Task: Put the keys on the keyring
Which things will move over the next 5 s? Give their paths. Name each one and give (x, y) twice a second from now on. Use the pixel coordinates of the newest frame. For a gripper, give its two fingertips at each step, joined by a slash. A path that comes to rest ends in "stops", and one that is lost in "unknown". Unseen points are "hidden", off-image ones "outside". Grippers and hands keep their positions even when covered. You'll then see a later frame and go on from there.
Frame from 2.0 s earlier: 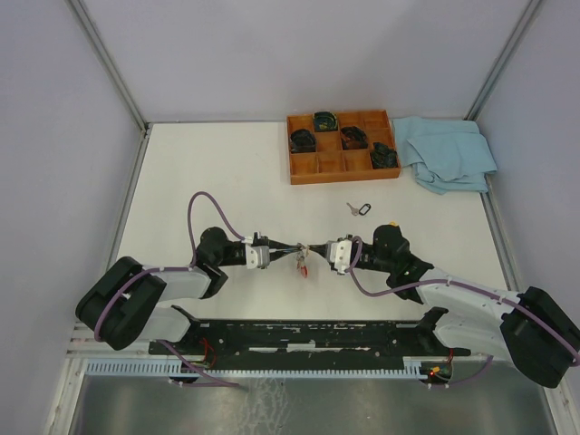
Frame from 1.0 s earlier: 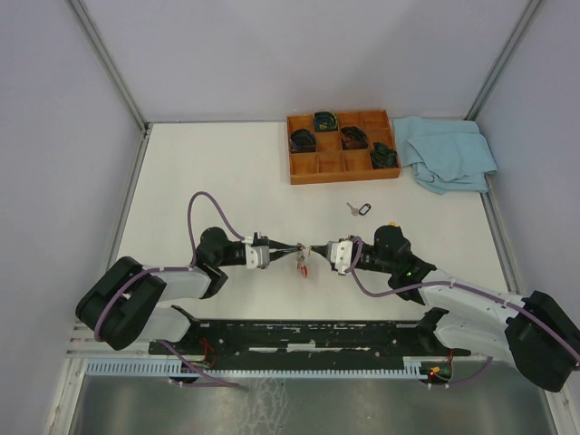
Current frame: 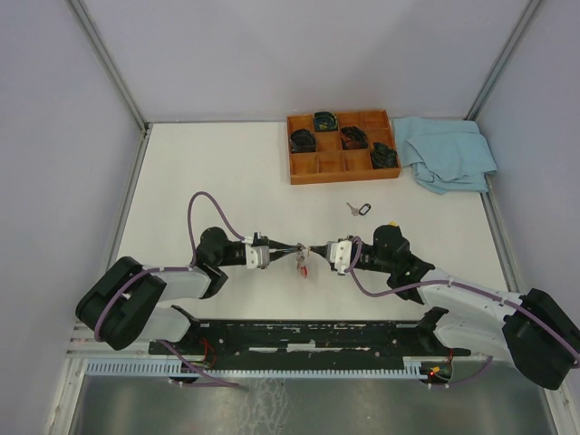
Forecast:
yellow-tagged key: (308, 252) (307, 252) (306, 251) (313, 252) (320, 251) (327, 249) (330, 247) (323, 244) (317, 241) stops
robot's right gripper: (310, 249)/(310, 249) (309, 249)/(309, 249) (308, 248)/(308, 248) (314, 248)/(314, 248) (329, 247)/(329, 247) (333, 254)/(333, 254) (331, 243)/(331, 243) (326, 236)/(326, 236) (322, 246)/(328, 239) (309, 256)/(312, 244) (303, 248)/(304, 241)

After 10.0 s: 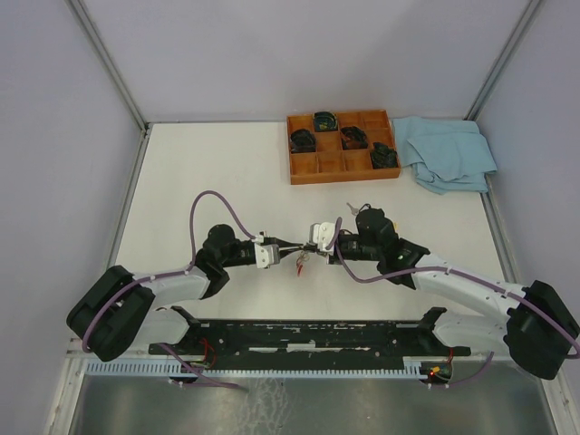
robot's right gripper: (303, 248)/(303, 248) (304, 249)/(304, 249) (308, 250)/(309, 244) (322, 233)/(328, 225) (332, 243)/(337, 238) (323, 246)/(328, 240) (323, 250)/(327, 245) (325, 248)/(328, 245) stops

